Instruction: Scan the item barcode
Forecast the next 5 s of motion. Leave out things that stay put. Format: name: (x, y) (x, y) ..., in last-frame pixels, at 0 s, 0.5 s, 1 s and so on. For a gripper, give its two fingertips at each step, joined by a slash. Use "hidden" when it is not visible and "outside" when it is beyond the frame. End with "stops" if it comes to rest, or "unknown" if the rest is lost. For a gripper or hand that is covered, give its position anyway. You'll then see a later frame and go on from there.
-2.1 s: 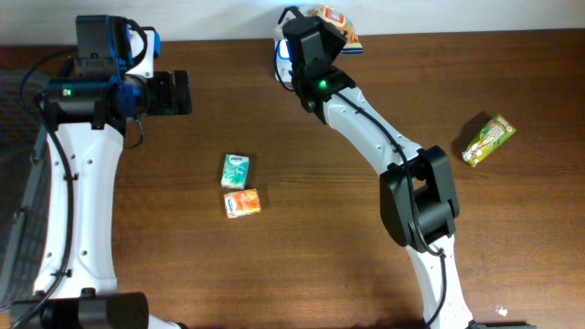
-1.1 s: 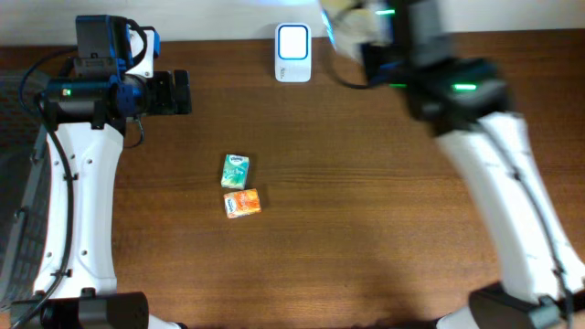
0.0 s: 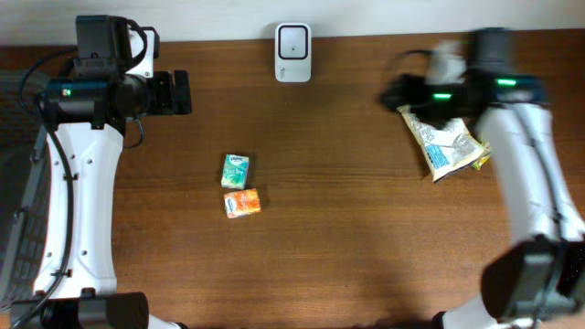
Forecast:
orange tissue pack: (242, 203) (242, 204) (250, 203) (273, 193) (275, 198) (301, 158) (327, 105) (330, 83) hidden hidden hidden
robot's right gripper: (367, 100)/(398, 110) (242, 194)/(259, 181) (249, 203)/(249, 203) (297, 166)/(310, 165) (279, 193)/(282, 192) (309, 150)/(309, 150) (337, 96)/(337, 96) (320, 90)/(320, 90) (300, 40)/(300, 40) (304, 43)/(304, 43) (433, 96)/(433, 96)

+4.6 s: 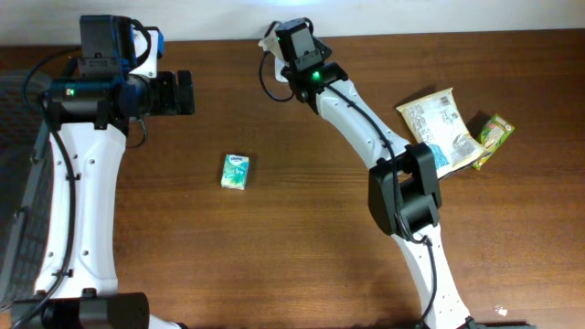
teal tissue pack: (235, 172) (235, 172) (235, 173) (232, 176) (230, 180) (242, 178) (264, 173) (285, 167) (293, 152) (306, 126) (306, 102)
robot's right gripper: (305, 49)/(305, 48) (453, 107)/(453, 108) (456, 109)/(481, 118) (255, 140)/(267, 141) (241, 170)/(247, 170) (268, 170)/(268, 170) (296, 165)/(310, 162) (299, 161)/(299, 161) (289, 170)/(297, 168) (312, 130)/(312, 130) (311, 115)/(311, 115)

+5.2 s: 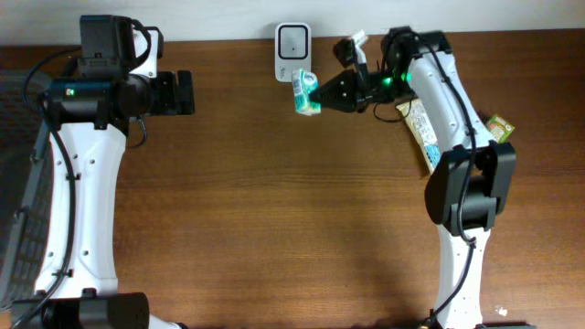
teal tissue pack: (306, 92) (304, 90) hidden hidden (446, 113) (430, 147) (423, 153) (415, 159) stops
robot's left gripper: (138, 93)/(190, 91) (138, 93)/(190, 91) (138, 93)/(190, 91) (138, 93)/(190, 91) (138, 93)/(190, 91) (138, 93)/(190, 91) (138, 93)/(190, 91) (138, 94)/(190, 91) (138, 93)/(190, 91) (138, 93)/(190, 91) (140, 112)/(192, 109)
robot's right gripper: (312, 96)/(312, 96) (313, 78)/(313, 78) (309, 33)/(309, 33) (308, 39)/(308, 39) (459, 112)/(459, 112) (446, 98)/(470, 102) (476, 110)/(551, 110) (431, 163)/(490, 157) (408, 200)/(456, 195) stops

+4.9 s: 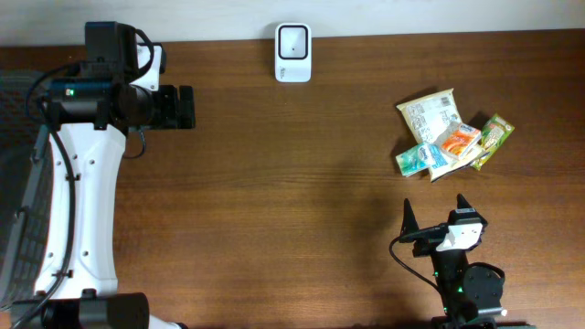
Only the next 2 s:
robot's left gripper: (140, 112)/(192, 110) (124, 156)/(182, 154) (139, 205)/(190, 200) (137, 212)/(188, 207) (137, 212)/(188, 207)

